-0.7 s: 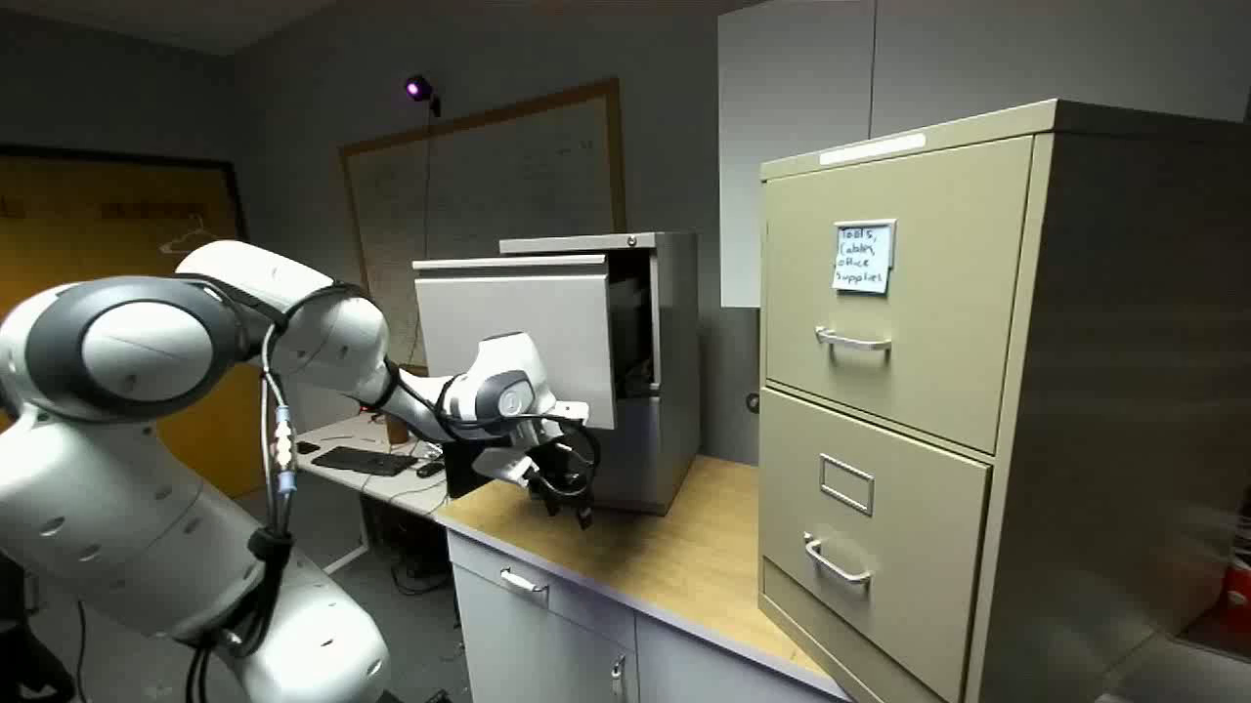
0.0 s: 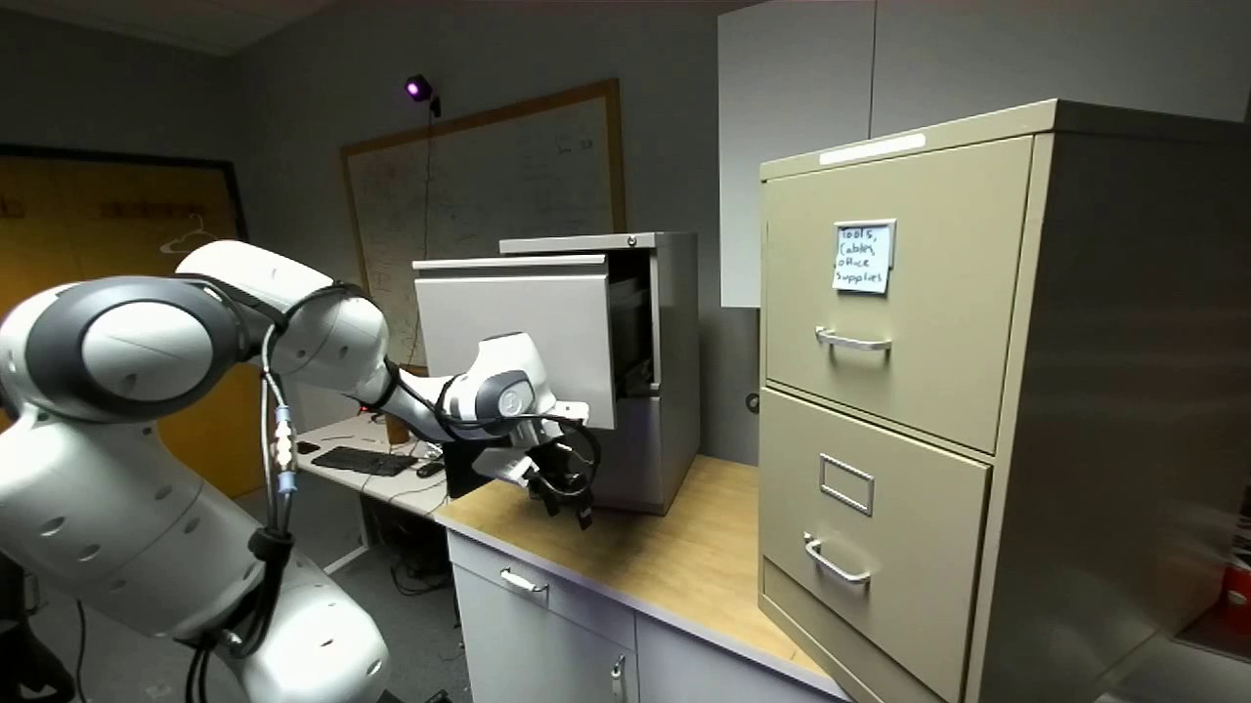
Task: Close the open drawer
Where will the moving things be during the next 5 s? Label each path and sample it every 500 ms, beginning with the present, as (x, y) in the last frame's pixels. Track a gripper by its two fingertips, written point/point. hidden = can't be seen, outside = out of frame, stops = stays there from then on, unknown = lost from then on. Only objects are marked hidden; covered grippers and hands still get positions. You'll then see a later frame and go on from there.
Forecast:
grey filing cabinet drawer: (528, 340) (528, 340) (528, 340) (528, 340) (528, 340) (529, 339) (534, 337) (547, 331) (561, 325) (572, 321) (581, 318)
gripper: (588, 525)/(558, 515) (589, 526)/(558, 515) (596, 511)/(566, 499) (601, 471)/(571, 461) (592, 435)/(571, 430) (567, 381)/(565, 381) (562, 342)/(560, 343) (550, 322)/(549, 322) (534, 304)/(534, 305) (547, 296)/(547, 297) (569, 285)/(568, 286)

